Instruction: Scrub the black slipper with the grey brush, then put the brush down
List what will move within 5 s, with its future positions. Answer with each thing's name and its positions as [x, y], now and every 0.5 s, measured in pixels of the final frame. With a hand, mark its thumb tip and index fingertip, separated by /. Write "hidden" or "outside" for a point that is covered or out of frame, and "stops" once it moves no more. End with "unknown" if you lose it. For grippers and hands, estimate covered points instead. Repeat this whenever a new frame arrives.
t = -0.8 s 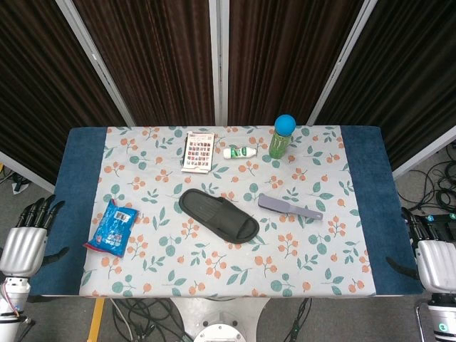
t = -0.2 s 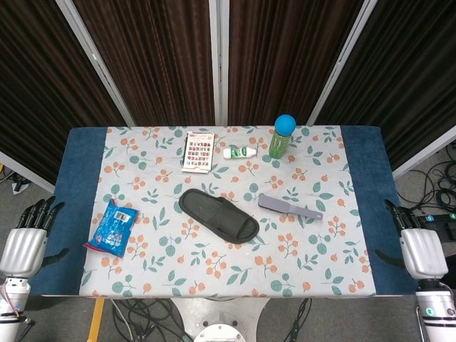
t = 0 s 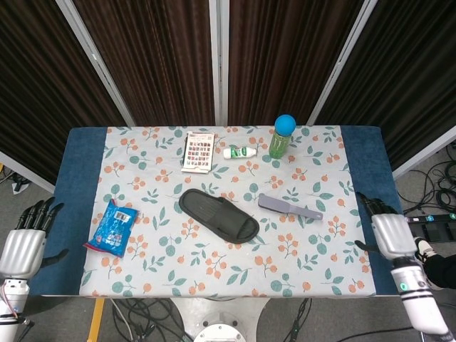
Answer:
grey brush: [289, 207] [289, 207] [289, 207] [288, 208] [286, 207] [282, 201] [285, 193] [280, 196] [273, 201] [265, 207] [251, 211]
left robot hand: [68, 250]/[63, 204] [66, 250]/[60, 204] [65, 250]/[58, 204] [63, 251]/[56, 205] [62, 250]/[54, 205] [69, 245]/[64, 199] [102, 231]/[109, 187] [152, 220]/[172, 182] [175, 218]/[199, 185] [183, 218]/[206, 191] [185, 218]/[207, 195]
right robot hand: [355, 242]/[357, 192] [315, 230]/[311, 204] [300, 228]/[296, 206] [295, 229]/[293, 207] [291, 223]/[290, 205] [289, 214]/[288, 199] [295, 204]/[292, 189] [293, 206]/[288, 191] [287, 210]/[282, 195] [279, 215]/[274, 201] [265, 217]/[258, 204]

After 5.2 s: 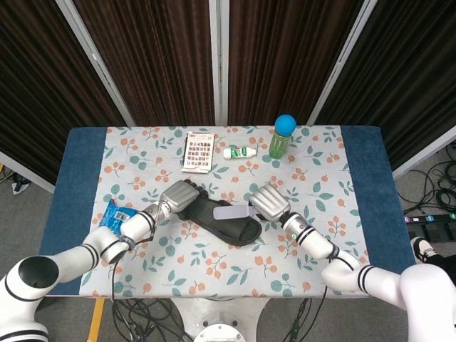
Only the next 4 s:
grey brush: [244, 211] [244, 216] [247, 210] [250, 222] [249, 215] [264, 223] [287, 209] stops
left robot hand: [185, 219]/[208, 195] [184, 220]/[207, 196] [184, 220]/[207, 197] [183, 220]/[206, 197] [184, 220]/[207, 196] [183, 218]/[207, 190] [171, 205]/[189, 168] [149, 202]/[160, 160] [95, 210]/[97, 162]
right robot hand: [258, 217]/[250, 204] [258, 221]/[251, 209] [262, 216]/[254, 203] [264, 227]/[256, 215] [263, 220]/[255, 208] [279, 227]/[271, 215] [300, 218]/[294, 203] [299, 219]/[289, 199] [330, 210]/[321, 174]

